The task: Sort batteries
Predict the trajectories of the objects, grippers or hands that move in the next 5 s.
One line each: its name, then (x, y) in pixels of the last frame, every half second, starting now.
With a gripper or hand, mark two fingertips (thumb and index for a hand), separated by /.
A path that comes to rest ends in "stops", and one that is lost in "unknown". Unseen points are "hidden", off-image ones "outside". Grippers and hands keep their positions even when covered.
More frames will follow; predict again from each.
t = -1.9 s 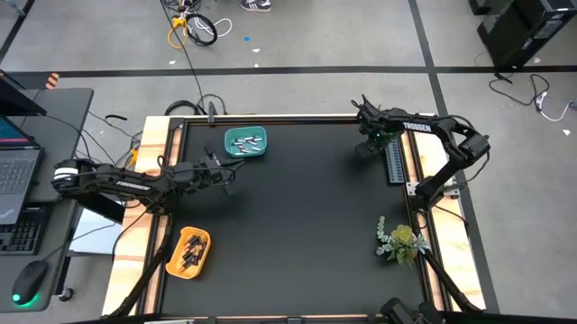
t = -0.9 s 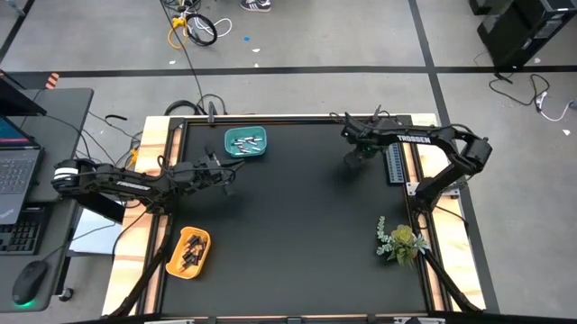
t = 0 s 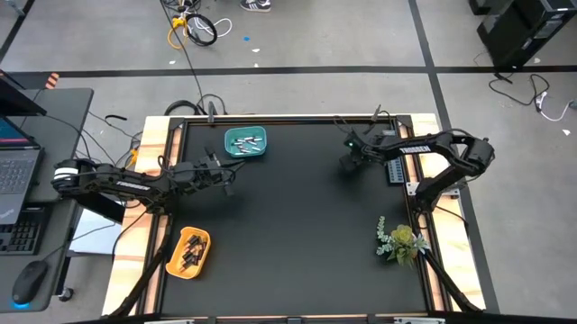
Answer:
small silver battery: hidden hidden (318, 157) (303, 142) (287, 127) (284, 124) (285, 123) (285, 123) hidden hidden hidden
left gripper: (244, 159)/(245, 162) (244, 159)/(245, 162) (244, 159)/(245, 162) (244, 159)/(245, 162) (244, 159)/(245, 162) (244, 159)/(245, 162) (244, 159)/(245, 162) (258, 154)/(259, 158) (280, 143)/(282, 148) (288, 134)/(291, 138) (284, 128)/(288, 131)
right gripper: (345, 153)/(347, 149) (338, 160)/(339, 157) (318, 158)/(318, 155) (303, 144)/(303, 140) (287, 129)/(288, 125) (284, 126)/(285, 122) (283, 126)/(285, 122) (292, 127)/(293, 121) (309, 151)/(309, 147) (316, 172)/(316, 168) (315, 179)/(315, 176)
gloved hand on the right: outside outside outside outside (312, 315)/(323, 300) (308, 301)/(320, 285) (305, 298)/(317, 281) outside outside outside outside

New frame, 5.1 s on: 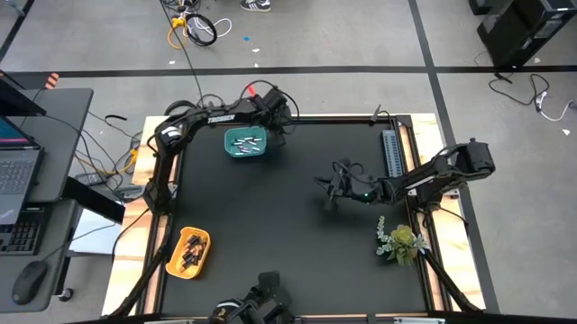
gloved hand on the left: (268, 310)/(261, 293) (268, 306)/(261, 288) (269, 302)/(261, 283) stops

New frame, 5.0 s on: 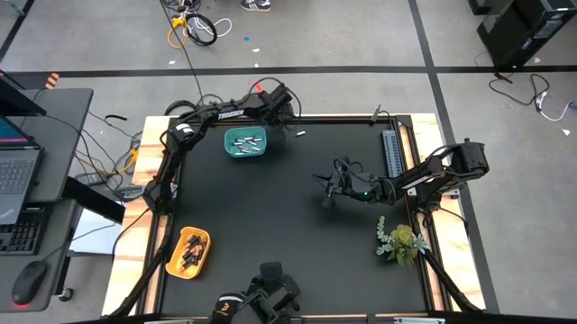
small silver battery: (300, 134) (304, 141) (306, 148) (308, 154) (311, 159) (309, 159) (307, 158) hidden (293, 154) (297, 151) hidden
left gripper: (286, 126)/(290, 129) (287, 130)/(291, 133) (269, 144)/(271, 148) (257, 153)/(259, 157) (255, 154)/(257, 159) (255, 155)/(257, 160) (250, 156)/(252, 160) (242, 157)/(244, 161) stops
right gripper: (312, 177)/(312, 174) (317, 175)/(318, 167) (310, 168)/(311, 160) (306, 164)/(308, 155) (306, 164)/(310, 156) (306, 162)/(309, 156) (301, 164)/(302, 159) (290, 164)/(291, 159) (287, 155)/(289, 150) (294, 155)/(296, 148) (295, 156)/(296, 151)

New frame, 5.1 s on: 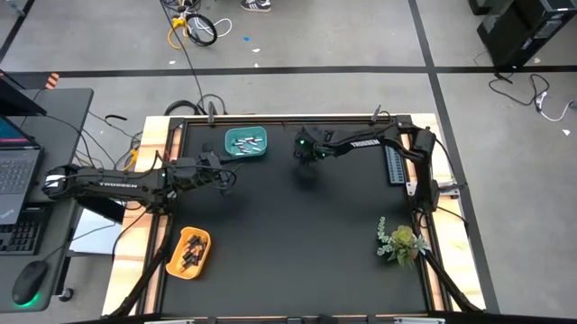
left gripper: (240, 159)/(243, 165) (240, 159)/(243, 165) (240, 159)/(243, 165) (239, 157)/(242, 162) (237, 152)/(240, 158) (235, 151)/(240, 158) (235, 152)/(240, 159) (237, 159)/(241, 166) (237, 162)/(240, 170) (236, 164)/(239, 172) (237, 168)/(239, 176)
right gripper: (295, 157)/(297, 152) (293, 162)/(295, 157) (291, 167)/(293, 163) (278, 164)/(279, 160) (256, 149)/(257, 144) (250, 143)/(252, 137) (251, 134)/(252, 126) (275, 139)/(276, 130) (306, 155)/(307, 147) (337, 174)/(338, 167) (339, 173)/(341, 166)

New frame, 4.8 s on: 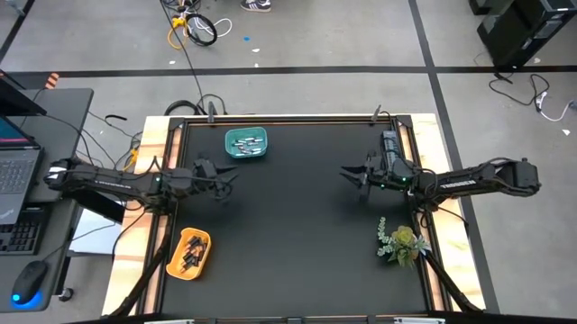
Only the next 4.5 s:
left gripper: (237, 167)/(239, 175) (238, 171)/(240, 178) (237, 171)/(240, 178) (234, 173)/(237, 179) (232, 174)/(234, 181) stops
right gripper: (339, 174)/(341, 167) (340, 173)/(342, 166) (343, 175)/(344, 167) (346, 179)/(347, 172) (349, 182)/(350, 176) (352, 186)/(353, 181) stops

